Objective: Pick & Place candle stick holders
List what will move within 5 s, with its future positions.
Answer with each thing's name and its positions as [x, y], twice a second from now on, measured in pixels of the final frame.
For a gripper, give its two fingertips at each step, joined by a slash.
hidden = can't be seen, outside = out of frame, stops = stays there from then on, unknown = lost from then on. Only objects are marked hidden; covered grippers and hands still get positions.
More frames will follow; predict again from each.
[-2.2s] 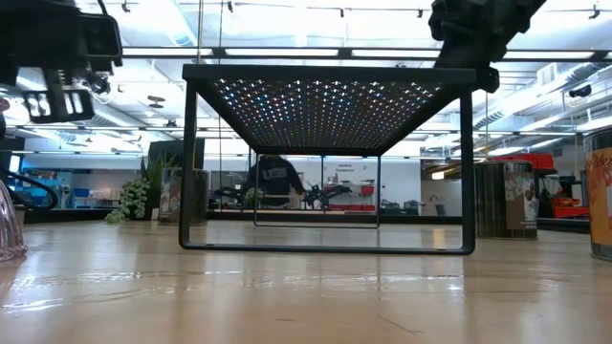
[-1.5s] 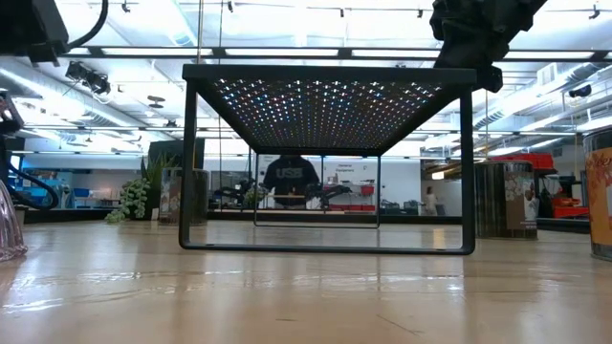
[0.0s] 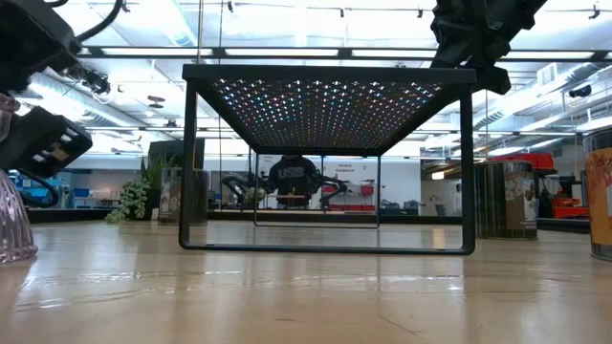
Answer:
pink glass candlestick holder: [7, 181] [13, 178] [19, 163] [25, 140] [31, 117] [90, 90] [174, 61] [244, 54] [265, 75] hidden hidden
robot's left gripper: outside [32, 170]/outside [58, 171]/outside [43, 162]/[2, 144] [81, 113]/[51, 87] outside outside [252, 60]/[257, 54] [273, 88]/[278, 84] [276, 99]/[280, 95] [281, 110]/[285, 106]
robot's right gripper: [425, 87]/[438, 106] [425, 87]/[437, 106] [424, 87]/[437, 105] [424, 87]/[437, 105] [424, 87]/[436, 105] [425, 87]/[435, 104] [420, 82]/[427, 98] [407, 68]/[412, 85] [401, 60]/[406, 79] stops

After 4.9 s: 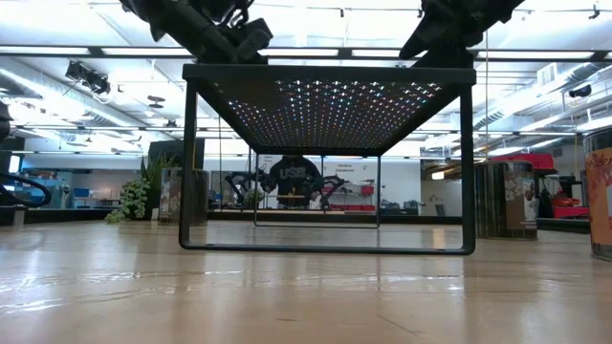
robot's left gripper: [282, 110]/[286, 106] [280, 110]/[284, 107] [281, 110]/[285, 107] [282, 110]/[286, 106] [282, 109]/[287, 105] [283, 109]/[288, 104] [287, 104]/[292, 98] [285, 106]/[291, 99] [286, 102]/[294, 91] [282, 81]/[289, 69] [260, 65]/[265, 49]
robot's right gripper: [399, 59]/[405, 78] [399, 60]/[405, 78] [409, 78]/[416, 90] [407, 103]/[412, 110] [405, 116]/[410, 121] [405, 118]/[410, 123] [405, 118]/[410, 123] [405, 117]/[410, 123] [407, 119]/[412, 124] [428, 120]/[433, 123] [507, 124]/[506, 130]

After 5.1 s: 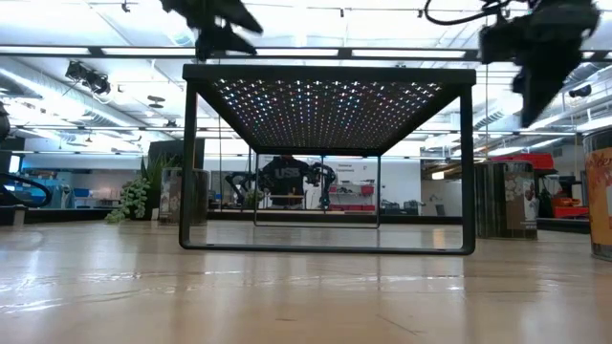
ribbed glass candle holder with brown label: [504, 200] [504, 200] [504, 200] [504, 200] [504, 200] [504, 200] [503, 200] [502, 200] [500, 200] [494, 199] [486, 199]
robot's left gripper: [256, 50]/[260, 32] [235, 37]/[238, 19] stops
robot's right gripper: [529, 119]/[526, 126] [609, 102]/[600, 113] [604, 136]/[597, 147] [605, 142]/[598, 158] [538, 140]/[536, 152] [534, 161]/[540, 175] [512, 138]/[514, 164] [514, 162]/[519, 179] [499, 166]/[505, 182] [487, 172]/[495, 187] [477, 172]/[484, 185]

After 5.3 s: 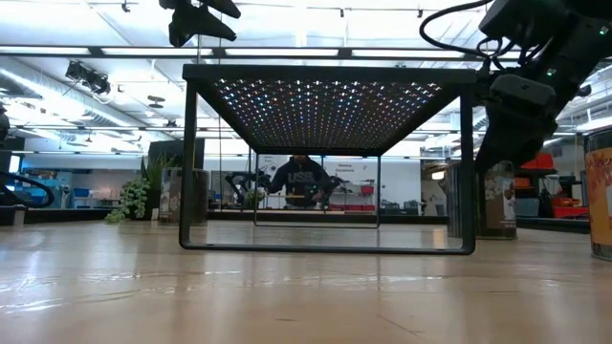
ribbed glass candle holder with brown label: [481, 199] [482, 191] [486, 177] [481, 104] [485, 36] [459, 6] [397, 5] [365, 9] [342, 14] [325, 18] [329, 24]
robot's right gripper: [475, 172]/[483, 184] [477, 172]/[483, 183] [481, 151]/[486, 159] [473, 75]/[478, 93] outside/[481, 27] outside outside outside outside/[344, 0] outside/[338, 7] outside/[338, 20]

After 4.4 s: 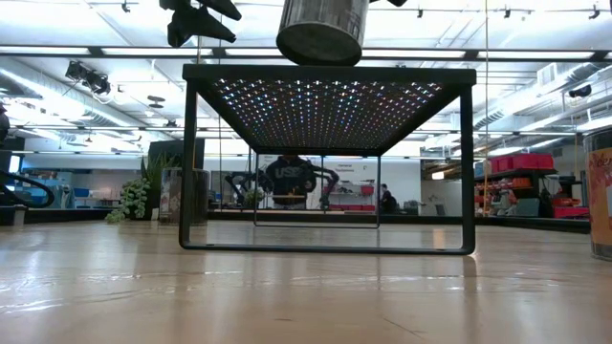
ribbed glass candle holder with brown label: [324, 17] [328, 23] [332, 26] stops
robot's right gripper: outside/[338, 6] outside/[337, 20] outside/[341, 24] outside/[337, 24] outside/[341, 17] outside/[438, 41] outside/[557, 94] outside/[604, 83] outside outside outside

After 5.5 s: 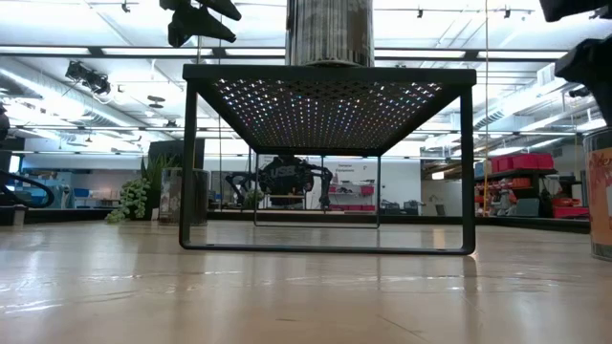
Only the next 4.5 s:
robot's right gripper: outside outside outside/[599, 125] outside/[605, 138] outside/[595, 143] outside/[601, 145] outside/[594, 142] outside/[594, 141] outside/[594, 134] outside/[590, 141]

